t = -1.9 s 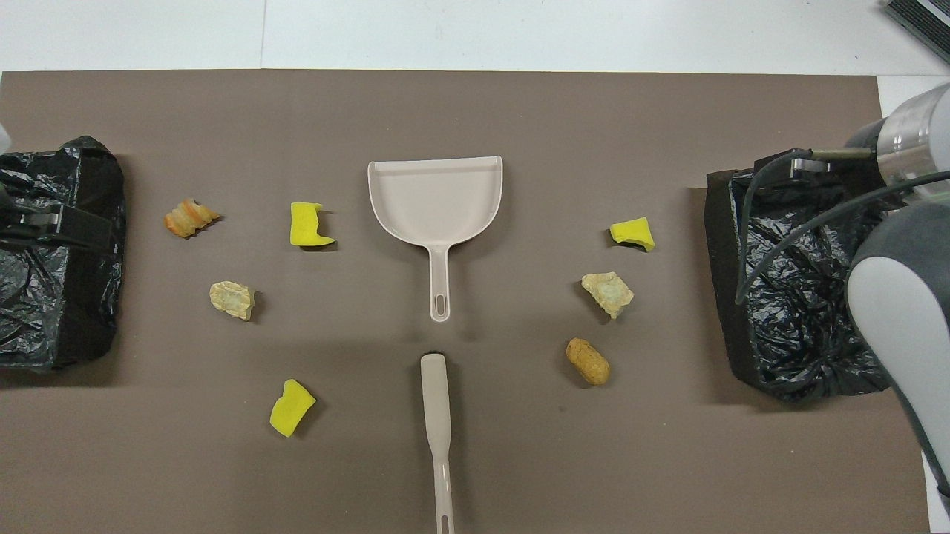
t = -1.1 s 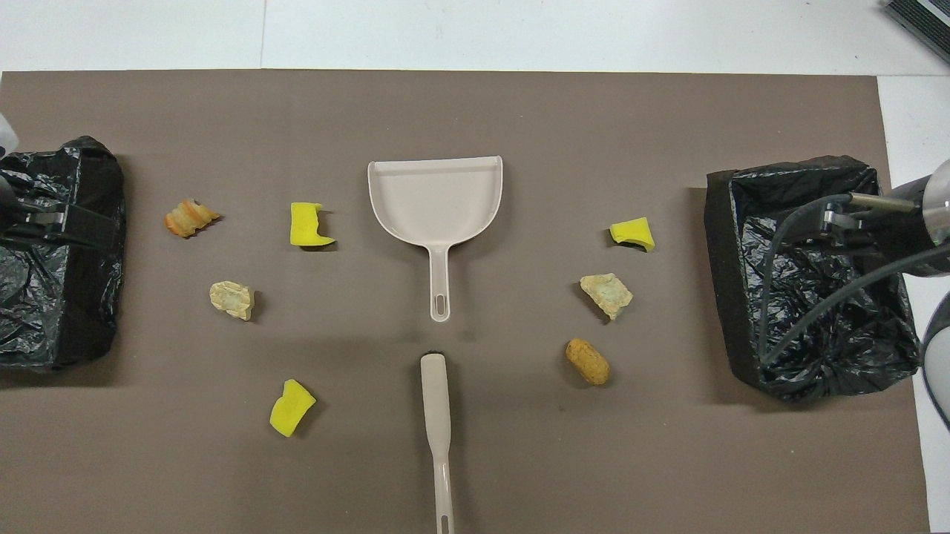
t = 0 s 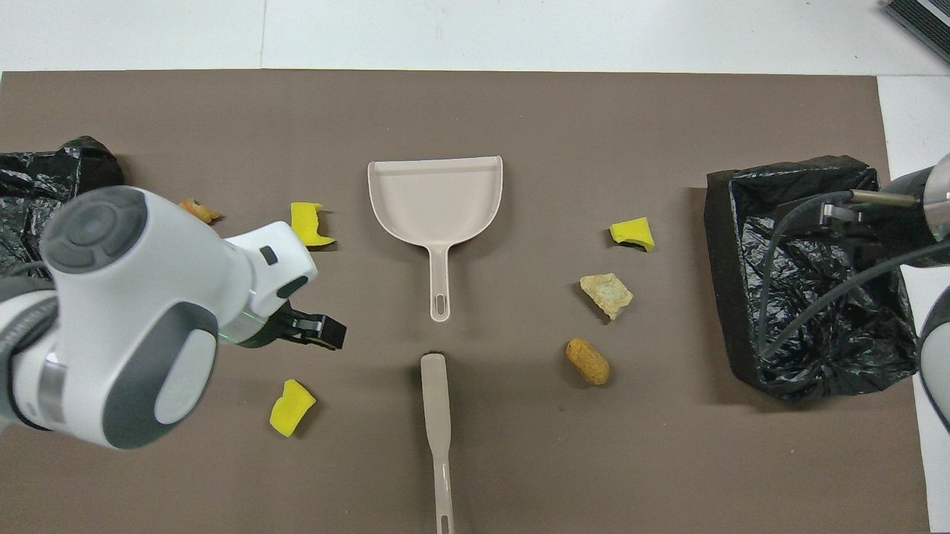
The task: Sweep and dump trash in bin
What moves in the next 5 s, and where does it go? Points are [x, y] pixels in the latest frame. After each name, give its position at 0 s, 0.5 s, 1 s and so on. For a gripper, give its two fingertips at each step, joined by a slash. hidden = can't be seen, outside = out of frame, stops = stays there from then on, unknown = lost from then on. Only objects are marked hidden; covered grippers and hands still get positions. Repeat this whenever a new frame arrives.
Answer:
beige hand brush: [438, 438] [438, 438] [438, 438] [438, 438] [437, 437] [433, 433] [353, 370] [274, 313] [227, 287] [211, 325] [247, 395]
robot's left gripper: [336, 343]/[274, 333] [420, 413]/[363, 404] [458, 467]/[400, 461] [464, 483]/[416, 480] [454, 484]/[435, 483] [434, 469]/[417, 470] [362, 409]/[344, 412] [257, 338]/[239, 337] [188, 325]/[172, 320] [180, 384]/[171, 372] [217, 454]/[213, 438]
robot's right gripper: [862, 248]/[777, 233] [859, 235]/[775, 220] [856, 234]/[772, 220] [852, 234]/[768, 221] [851, 234]/[768, 221] [848, 222]/[764, 209] [773, 212]/[696, 206] [604, 233]/[537, 228] [505, 255]/[441, 252] [465, 264]/[409, 266] [463, 262]/[413, 264]

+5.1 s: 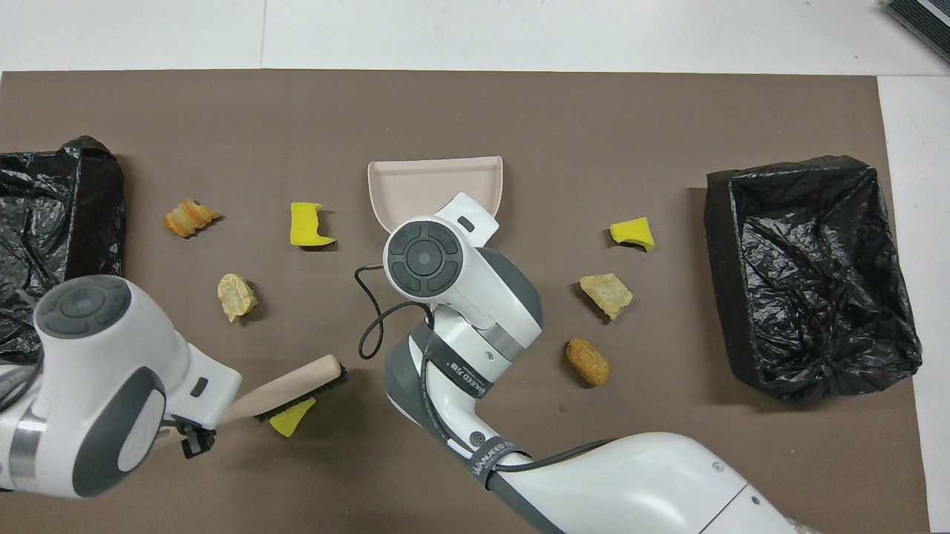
beige dustpan: [436, 212] [435, 212] [436, 190] [457, 206] [473, 231] [467, 242] [459, 250] [455, 256] [450, 262] [449, 261] [448, 249]
beige hand brush: [252, 402] [255, 420] [231, 346] [179, 296] [124, 250] [115, 229] [153, 248] [229, 273] [280, 290] [251, 328] [238, 382]
notched yellow sponge piece: [309, 225] [309, 225] [309, 225] [309, 225] [309, 225] [309, 225] [309, 225] [319, 225] [351, 236] stops
yellow sponge piece: [292, 408] [288, 378] [265, 307] [259, 307] [260, 325] [260, 325] [260, 325] [270, 338] [273, 351] stops
orange-brown croissant piece: [190, 218] [190, 218] [190, 218] [190, 218] [190, 218] [190, 218] [207, 224] [273, 242] [329, 265] [343, 272] [343, 273]
pale bread chunk with striped crust: [236, 295] [236, 295] [229, 286] [227, 285] [227, 286] [227, 286] [227, 286] [254, 301] [277, 309] stops
robot's left gripper: [221, 471]/[218, 454] [214, 444]/[209, 430] [193, 366]/[186, 352] [138, 333]/[128, 320] [82, 283]/[66, 274] [116, 277]/[100, 272] [188, 304]/[173, 300] [258, 325]/[244, 319] [267, 336]/[252, 330] [252, 366]/[234, 370] [246, 432]/[229, 439]
robot's right gripper: [462, 263]/[415, 265] [444, 269]/[426, 269] [475, 243]/[455, 249] [518, 237]/[508, 254] [553, 217]/[555, 236] [525, 218]/[529, 235] [519, 224]/[523, 241] [514, 227]/[519, 244] stops

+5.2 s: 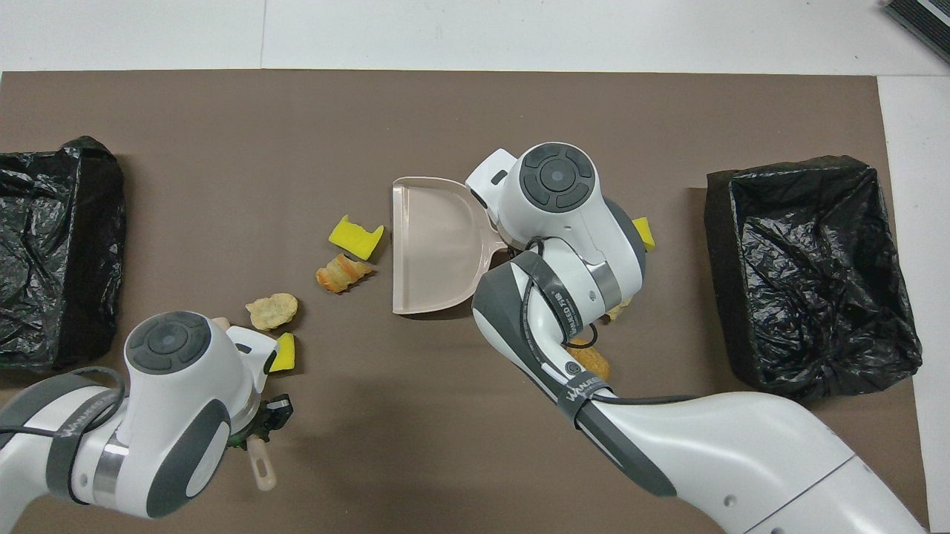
beige dustpan: [447, 245] [444, 246] [444, 246] [445, 246] [450, 243] [454, 242] [454, 243] [453, 245] [469, 218] [575, 193] [743, 227]
beige hand brush: [240, 399] [271, 361] [282, 332] [356, 297] [381, 273] [303, 245] [343, 281] [411, 327] [348, 305] [332, 326] [364, 387]
notched yellow sponge piece: [355, 237] [355, 237] [355, 237] [397, 218] [452, 209] [454, 209] [453, 209] [451, 208] [459, 183] [560, 158] [727, 191]
yellow sponge piece: [272, 355] [303, 324] [319, 312] [382, 303] [412, 293] [396, 288] [414, 286] [440, 283] [450, 261] [551, 241] [724, 276]
orange-brown croissant piece: [343, 273] [343, 273] [347, 271] [417, 287] [453, 285] [456, 283] [462, 274] [472, 260] [487, 234] [590, 212] [755, 240]
pale bread chunk with striped crust: [273, 310] [286, 295] [300, 279] [383, 258] [432, 249] [435, 248] [435, 245] [435, 240] [444, 218] [545, 196] [713, 232]
robot's left gripper: [267, 432]/[250, 439] [297, 393]/[282, 400] [320, 339]/[305, 345] [371, 337]/[356, 338] [396, 316]/[380, 316] [308, 296]/[291, 299] [367, 359]/[352, 360] [422, 364]/[407, 365] [348, 337]/[333, 341] [332, 355]/[316, 358] [375, 443]/[358, 444]
robot's right gripper: [512, 233]/[513, 250] [509, 235]/[509, 253] [509, 235]/[509, 253] [509, 235]/[509, 252] [520, 228]/[520, 246] [520, 227]/[521, 245] [520, 231]/[521, 248] [521, 228]/[522, 245] [541, 206]/[541, 224] [643, 182]/[644, 202] [830, 209]/[833, 229]

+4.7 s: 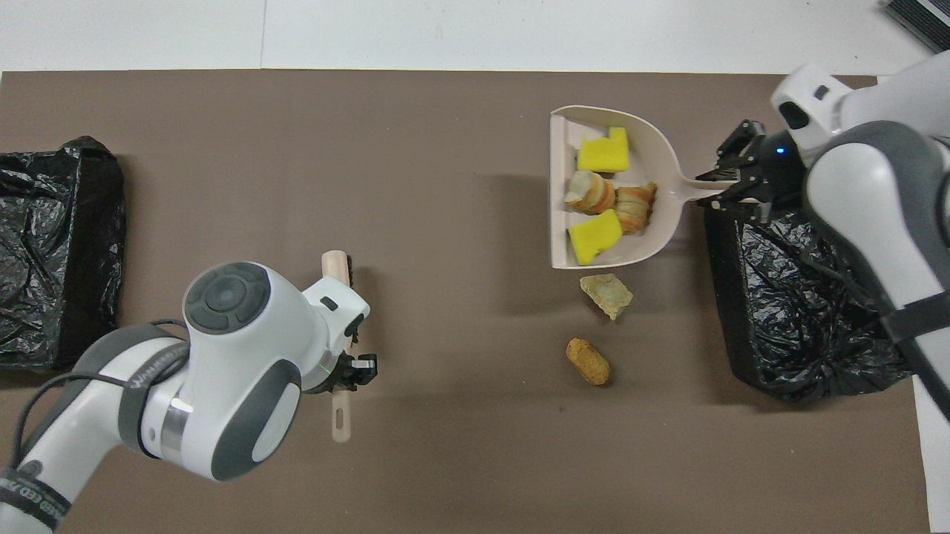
beige dustpan: [620, 187] [799, 245] [861, 271] [863, 259] [862, 265] [874, 259] [901, 256] [919, 245] [813, 194] [627, 126] [494, 145]
beige hand brush: [338, 340] [376, 408] [380, 423] [388, 425] stops
notched yellow sponge piece: [604, 151] [783, 209] [844, 237] [847, 226] [830, 234] [793, 234] [784, 235] [790, 237] hidden hidden [790, 237]
yellow sponge piece: [595, 236] [783, 294] [845, 318] [844, 305] [826, 316] [796, 320] [790, 322] [795, 326] hidden hidden [794, 329]
orange-brown croissant piece: [634, 208] [811, 255] [875, 280] [883, 270] [863, 276] [836, 280] [810, 281] [798, 284] hidden hidden [797, 286]
pale bread chunk with striped crust: [589, 191] [769, 251] [830, 276] [831, 265] [809, 277] [789, 277] [767, 278] [757, 280] hidden hidden [757, 280]
robot's left gripper: [353, 383]/[336, 385] [389, 456]/[372, 457] [394, 463]/[378, 465] [409, 457]/[375, 462] [383, 371]/[325, 387] [293, 274]/[234, 284] [199, 248]/[131, 250] [153, 243]/[79, 243] [149, 235]/[73, 235] stops
robot's right gripper: [708, 185]/[709, 205] [880, 225]/[883, 245] outside outside outside outside outside outside [834, 219]/[814, 239] [672, 191]/[650, 203] [503, 212]/[481, 215]

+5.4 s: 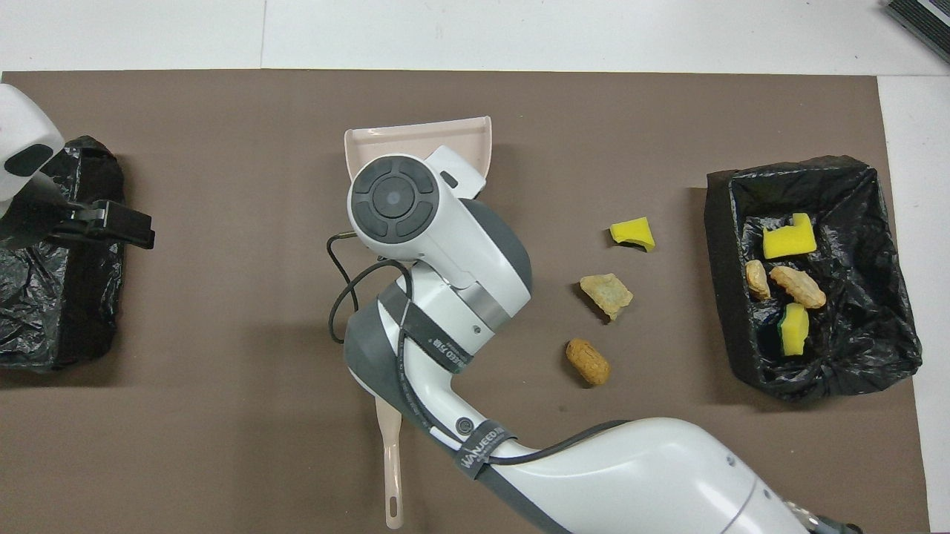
beige dustpan: [423, 179] [401, 196] [379, 213] [380, 215] [380, 215] [380, 215] [380, 215] [380, 215] [380, 215] [382, 215] [351, 191]
robot's left gripper: [145, 238]/[69, 238] [148, 240]/[72, 240] [150, 242]/[74, 241] [152, 244]/[76, 243] [174, 249]/[102, 245] [169, 250]/[95, 246] [256, 246]/[188, 241] [396, 276]/[340, 275] [411, 280]/[368, 282] [399, 285]/[380, 286] [367, 272]/[348, 273]
robot's right gripper: [429, 241]/[410, 242] [393, 265]/[374, 268] [398, 264]/[369, 267] [452, 202]/[401, 198] [630, 148]/[560, 132] [846, 186]/[758, 178] [849, 239]/[760, 234] [845, 253]/[757, 248] stops

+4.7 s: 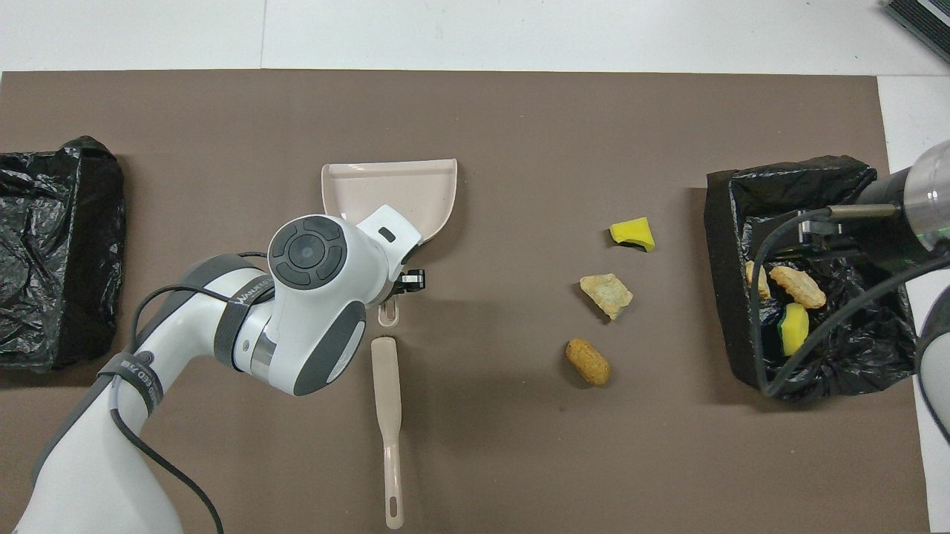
beige dustpan: [389, 215] [333, 180] [292, 166] [271, 178] [245, 215] [238, 235] [234, 250] [237, 252] [239, 252] [254, 248] [289, 244]
beige hand brush: [389, 426] [389, 426] [389, 426] [389, 426] [389, 426] [389, 426] [389, 426] [389, 426] [397, 425] [414, 409] [483, 375]
robot's left gripper: [398, 284]/[379, 285] [333, 258]/[313, 258] [244, 231]/[226, 223] [178, 242]/[167, 228] [142, 249]/[137, 231] [126, 267]/[123, 248] [131, 269]/[130, 250] [135, 272]/[134, 253] [137, 272]/[136, 253] [150, 268]/[149, 249] [198, 259]/[196, 239]
robot's right gripper: [844, 253]/[757, 253] [837, 253]/[750, 255] [835, 253]/[748, 256] [764, 272]/[676, 273] [564, 365]/[482, 356] [431, 447]/[363, 436] [418, 473]/[360, 466] [420, 486]/[367, 480] [402, 481]/[386, 479] [407, 469]/[391, 467] [501, 437]/[482, 434]

